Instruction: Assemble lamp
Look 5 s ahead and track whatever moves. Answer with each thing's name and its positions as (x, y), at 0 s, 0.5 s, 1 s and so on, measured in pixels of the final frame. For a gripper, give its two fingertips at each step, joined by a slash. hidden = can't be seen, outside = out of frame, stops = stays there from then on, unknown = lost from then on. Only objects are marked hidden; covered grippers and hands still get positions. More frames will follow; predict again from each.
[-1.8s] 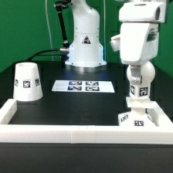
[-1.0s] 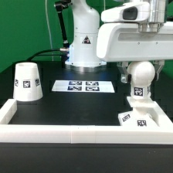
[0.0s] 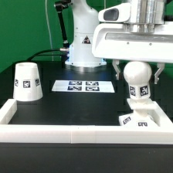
white lamp bulb: (138, 81) (140, 81) (141, 82) (143, 82) stops
gripper: (123, 80)/(150, 82) (129, 79)/(151, 84) (133, 78)/(148, 87) (134, 76)/(154, 85) (130, 71)/(160, 73) (130, 73)/(163, 71) (131, 75)/(160, 71) (134, 77)/(155, 72) (137, 80)/(146, 74) (149, 81)/(144, 75) (154, 82)/(142, 75)

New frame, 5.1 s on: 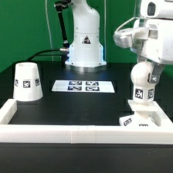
gripper: (153, 82)/(142, 75) (150, 81)/(142, 76) (142, 81)/(148, 76) (136, 80)/(154, 78) (132, 79)/(156, 79) (131, 77)/(159, 81) (133, 76)/(158, 81) (136, 76)/(152, 83) (137, 76)/(148, 84) (135, 77)/(156, 83) (131, 78)/(162, 81)

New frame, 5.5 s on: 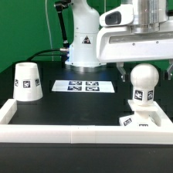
white lamp base: (141, 119) (141, 119) (141, 119) (141, 119) (141, 119) (141, 119) (140, 119) (139, 119) (137, 119) (138, 119) (140, 119)
gripper: (129, 81)/(163, 79) (129, 82)/(160, 77) (130, 84)/(154, 77) (138, 85)/(148, 77) (148, 86)/(144, 77) (147, 86)/(139, 78) (141, 85)/(140, 78) (134, 84)/(148, 79) (130, 84)/(151, 81) (129, 82)/(155, 82) (130, 81)/(157, 84)

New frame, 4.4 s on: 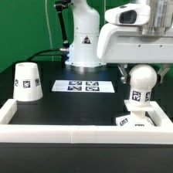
white lamp base: (137, 119) (140, 119) stops
gripper: (129, 82)/(154, 82) (129, 81)/(156, 83) (132, 81)/(157, 84) (137, 80)/(156, 86) (143, 79)/(154, 86) (145, 78)/(156, 87) (140, 78)/(162, 85) (134, 81)/(164, 84) (131, 81)/(164, 79) (132, 83)/(160, 79) (139, 86)/(153, 78)

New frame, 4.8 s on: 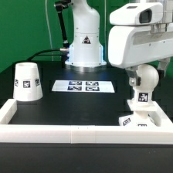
white lamp bulb: (144, 85) (144, 85) (144, 85) (143, 85) (141, 85) (141, 85) (143, 85) (144, 85) (141, 85) (139, 84) (139, 84)
white lamp base: (140, 119) (140, 119) (140, 119) (140, 119) (138, 119) (138, 119) (140, 119) (140, 119) (138, 118) (135, 117) (135, 118)
gripper: (137, 84)/(157, 78) (140, 86)/(148, 78) (150, 89)/(144, 80) (151, 90)/(141, 81) (147, 89)/(141, 81) (139, 88)/(146, 83) (134, 86)/(153, 84) (132, 85)/(156, 85) (128, 83)/(154, 86) (126, 81)/(152, 86) (125, 79)/(157, 85)

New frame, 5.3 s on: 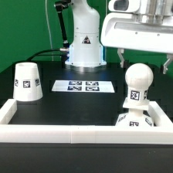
gripper: (128, 69)/(159, 73) (118, 65)/(147, 67) (94, 61)/(122, 62) (71, 60)/(98, 61) (70, 60)/(98, 61) (47, 54)/(72, 54) (40, 58)/(65, 58) (35, 63)/(58, 62) (33, 63)/(57, 62) (26, 63)/(51, 62) (26, 65)/(51, 64)

